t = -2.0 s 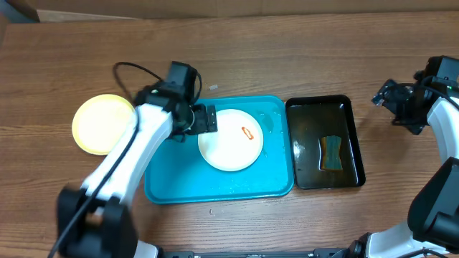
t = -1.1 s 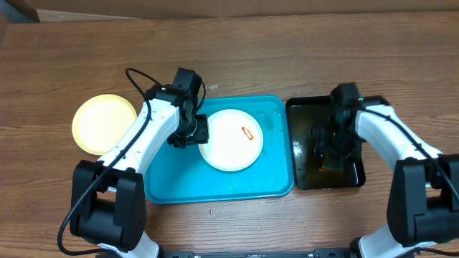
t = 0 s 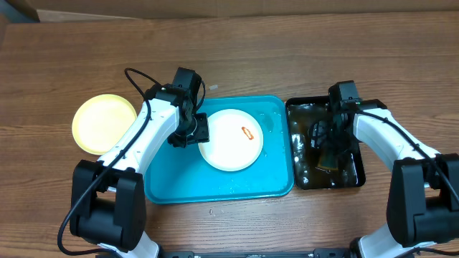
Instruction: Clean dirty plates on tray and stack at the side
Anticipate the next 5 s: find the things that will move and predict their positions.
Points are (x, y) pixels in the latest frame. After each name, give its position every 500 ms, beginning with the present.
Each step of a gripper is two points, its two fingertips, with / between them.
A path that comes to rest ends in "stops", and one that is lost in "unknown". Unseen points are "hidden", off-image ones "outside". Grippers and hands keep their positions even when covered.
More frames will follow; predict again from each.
green and yellow sponge: (328, 155) (328, 153) (328, 153) (328, 153) (328, 153) (328, 153) (328, 148) (327, 143) (322, 140) (288, 136) (254, 137)
robot's left gripper: (189, 142)/(205, 139) (189, 143)/(205, 141) (193, 143)/(204, 141) (194, 145)/(204, 143) (195, 147)/(203, 145) (197, 148)/(201, 147) stops
robot's right gripper: (316, 144)/(339, 147) (319, 145)/(338, 148) (320, 149)/(339, 151) (320, 149)/(339, 151) (320, 149)/(339, 151) (323, 149)/(336, 151) (330, 147)/(330, 147) (327, 145)/(327, 145) (325, 132)/(325, 132) (294, 114)/(294, 114) (254, 127)/(254, 126)

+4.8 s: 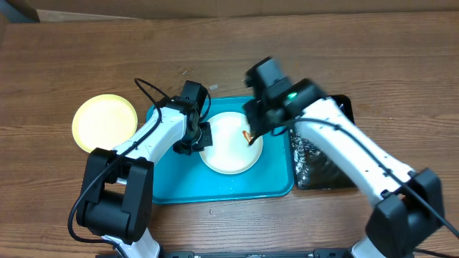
green and yellow sponge: (255, 133) (254, 140) (251, 144) (247, 147) (293, 138) (321, 134) (324, 137) (325, 139) (324, 139) (326, 136) (325, 133)
robot's right gripper: (259, 118)/(259, 118) (256, 132)/(256, 132) (252, 136)/(253, 135) (227, 149)/(227, 149) (288, 118)/(288, 118) (320, 131)/(324, 131) (312, 137)/(334, 138) (312, 144)/(334, 146) (314, 141)/(332, 143) (313, 132)/(331, 133) (312, 129)/(331, 130)

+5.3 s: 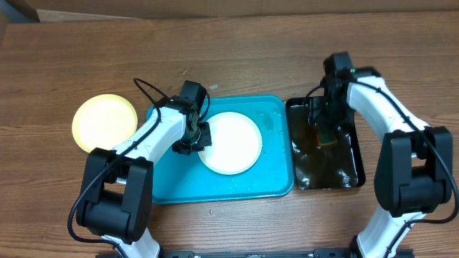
white plate: (229, 143) (229, 143) (229, 143) (229, 143) (228, 141) (231, 116) (268, 102) (309, 109) (317, 108) (288, 102) (202, 88)
robot's left gripper: (197, 148)/(200, 147) (195, 148)/(202, 147) (195, 148)/(202, 147) (195, 148)/(202, 147) (199, 149)/(199, 149) (193, 114)/(193, 114) (241, 93)/(241, 93) (296, 98)/(296, 98) (313, 93)/(313, 93) (288, 104)/(288, 104) (185, 90)/(185, 90)
robot's right gripper: (313, 122)/(334, 123) (350, 96)/(382, 109) (374, 95)/(406, 112) stops

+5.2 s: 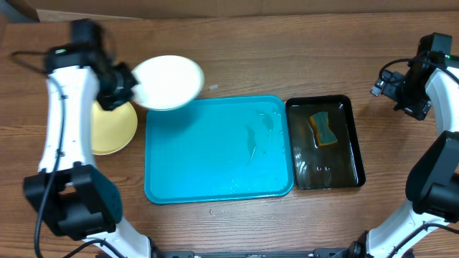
white plate: (167, 82) (139, 101) (110, 119) (104, 123) stops
robot's left gripper: (137, 96)/(137, 96) (59, 133)/(59, 133) (73, 140)/(79, 130) (104, 121)/(123, 101) (137, 109)/(161, 95) stops
robot's right gripper: (374, 95)/(406, 112) (374, 95)/(406, 112) (374, 95)/(406, 112) (374, 95)/(406, 112) (374, 95)/(406, 112) (374, 95)/(406, 112) (371, 95)/(403, 111) (335, 66)/(376, 73) (364, 98)/(415, 95) (394, 146)/(446, 141) (358, 145)/(403, 133)

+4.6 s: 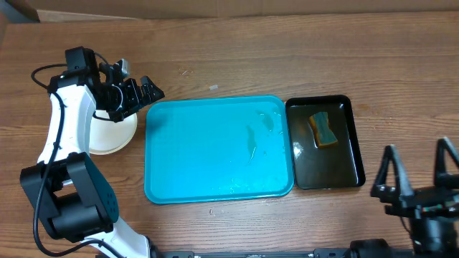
robot's left gripper: (139, 109)/(163, 94) (139, 109)/(163, 94) (139, 109)/(163, 94) (139, 109)/(163, 94) (139, 109)/(163, 94) (139, 109)/(163, 94) (136, 109)/(161, 96) (84, 91)/(128, 83) (95, 130)/(140, 125) (106, 121)/(151, 123) (98, 141)/(141, 138)
robot's right gripper: (387, 145)/(437, 137) (351, 143)/(394, 132) (335, 143)/(372, 136) (326, 150)/(365, 142) stops

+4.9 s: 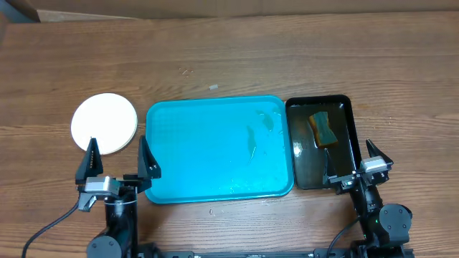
robot's left gripper: (96, 139)/(140, 136) (110, 149)/(148, 142) (113, 157)/(150, 149) stops

